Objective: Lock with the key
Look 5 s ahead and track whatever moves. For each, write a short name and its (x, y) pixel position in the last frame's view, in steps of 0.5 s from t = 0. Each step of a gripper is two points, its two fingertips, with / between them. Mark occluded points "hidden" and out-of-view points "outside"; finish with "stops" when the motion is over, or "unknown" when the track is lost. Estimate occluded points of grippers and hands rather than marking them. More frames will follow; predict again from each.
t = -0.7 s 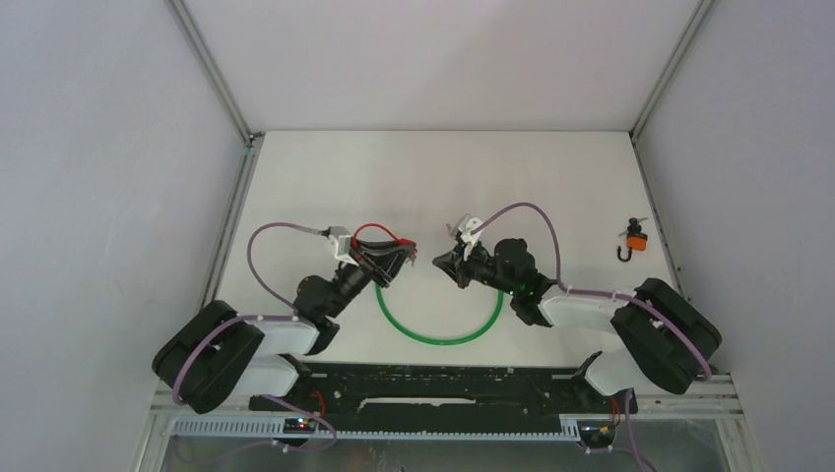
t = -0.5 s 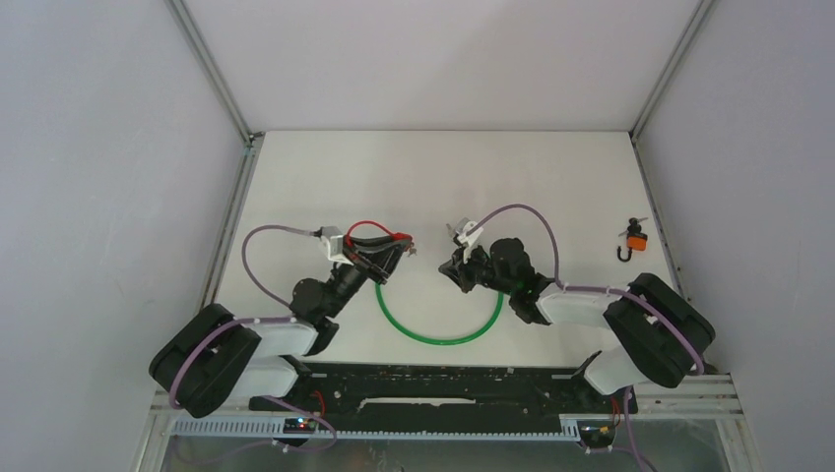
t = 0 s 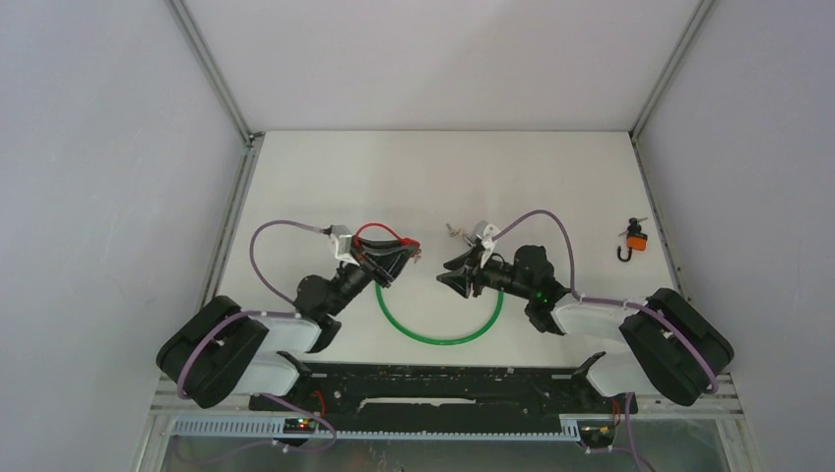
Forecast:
robot's left gripper: (412, 241)/(415, 244) (433, 244)/(434, 247) (433, 242)/(434, 244) (443, 249)/(445, 252) (451, 255)/(452, 258) (451, 256)/(452, 260) (442, 256)/(442, 260) (434, 254)/(435, 258) (435, 258)/(436, 262) (436, 262)/(437, 266) (435, 265)/(435, 269)
robot's right gripper: (437, 275)/(443, 264) (446, 266)/(452, 252) (446, 267)/(452, 252) (446, 267)/(452, 252) (446, 268)/(449, 258) (446, 267)/(446, 267) (435, 271)/(435, 271) (429, 268)/(429, 268) (429, 275)/(429, 275) (427, 280)/(427, 279) (424, 282)/(424, 282)

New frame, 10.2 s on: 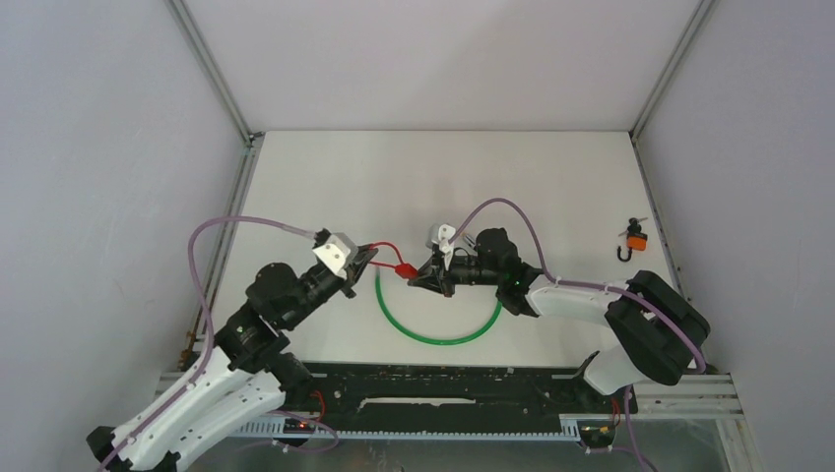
robot's left gripper: (375, 246)/(375, 246) (383, 225)/(383, 225) (378, 203)/(378, 203) (357, 204)/(357, 204) (350, 203)/(350, 203) (348, 204)/(348, 204) (347, 202)/(348, 202) (344, 200)/(354, 204) (323, 194)/(359, 206) (358, 196)/(388, 220) (387, 190)/(416, 225)
robot's right gripper: (409, 280)/(409, 279) (409, 272)/(409, 271) (405, 258)/(405, 258) (396, 252)/(397, 252) (390, 256)/(390, 256) (383, 288)/(383, 288) (385, 281)/(385, 281) (398, 278)/(398, 278) (404, 267)/(404, 267) (418, 255)/(418, 255) (440, 266)/(441, 266)

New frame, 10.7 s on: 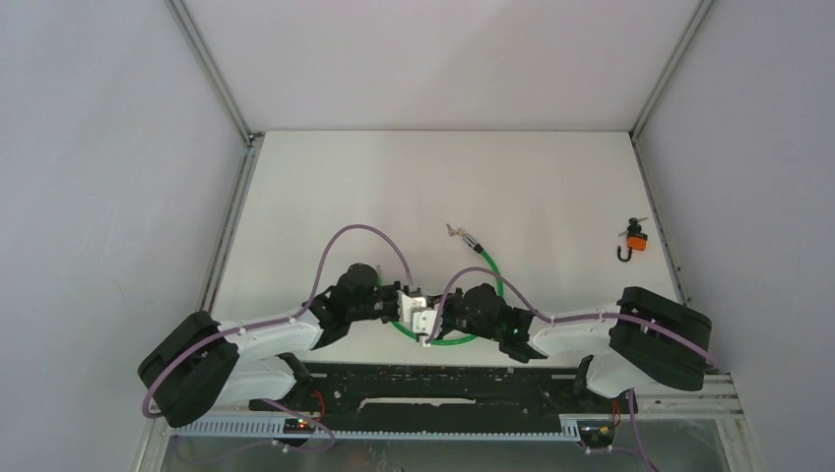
robot's left gripper: (421, 296)/(421, 303) (426, 298)/(427, 304) (433, 290)/(433, 297) (423, 283)/(424, 289) (422, 284)/(423, 290) (431, 295)/(431, 302) (432, 300)/(432, 307) (431, 300)/(431, 307) (424, 292)/(425, 299) (411, 276)/(413, 282) (412, 278)/(414, 284)
robot's right gripper: (422, 298)/(422, 298) (427, 304)/(427, 304) (436, 296)/(436, 296) (450, 285)/(450, 285) (443, 304)/(443, 296) (440, 305)/(441, 292) (437, 309)/(438, 298) (431, 306)/(431, 302) (424, 296)/(424, 296) (415, 275)/(415, 275) (417, 277)/(417, 277)

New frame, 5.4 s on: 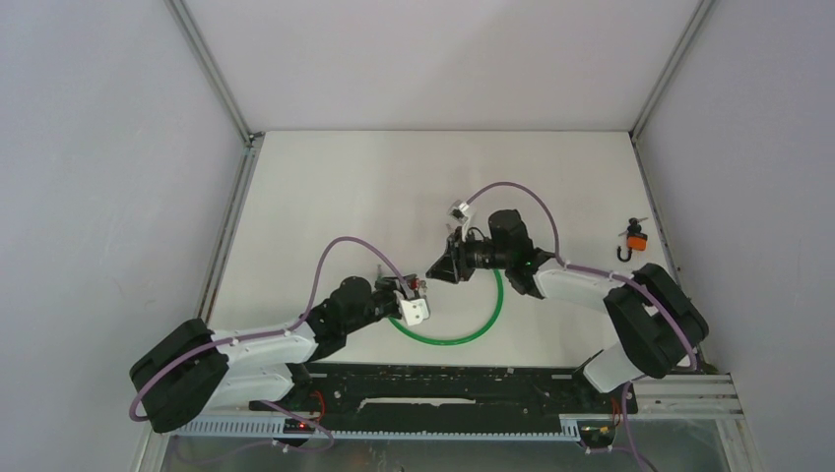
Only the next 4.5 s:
robot's left gripper: (417, 278)/(419, 284) (420, 280)/(421, 286) (420, 280)/(421, 286) (419, 281)/(421, 287) (421, 297)/(422, 303) (425, 307)/(425, 313) (429, 296)/(429, 302) (429, 285)/(430, 292) (414, 277)/(415, 283) (424, 289)/(425, 295)
robot's right gripper: (427, 273)/(431, 269) (433, 265)/(437, 258) (421, 283)/(423, 277) (420, 284)/(420, 284) (421, 302)/(421, 302) (425, 310)/(425, 310) (430, 301)/(430, 301) (434, 291)/(434, 291) (452, 282)/(452, 282) (442, 307)/(443, 292)

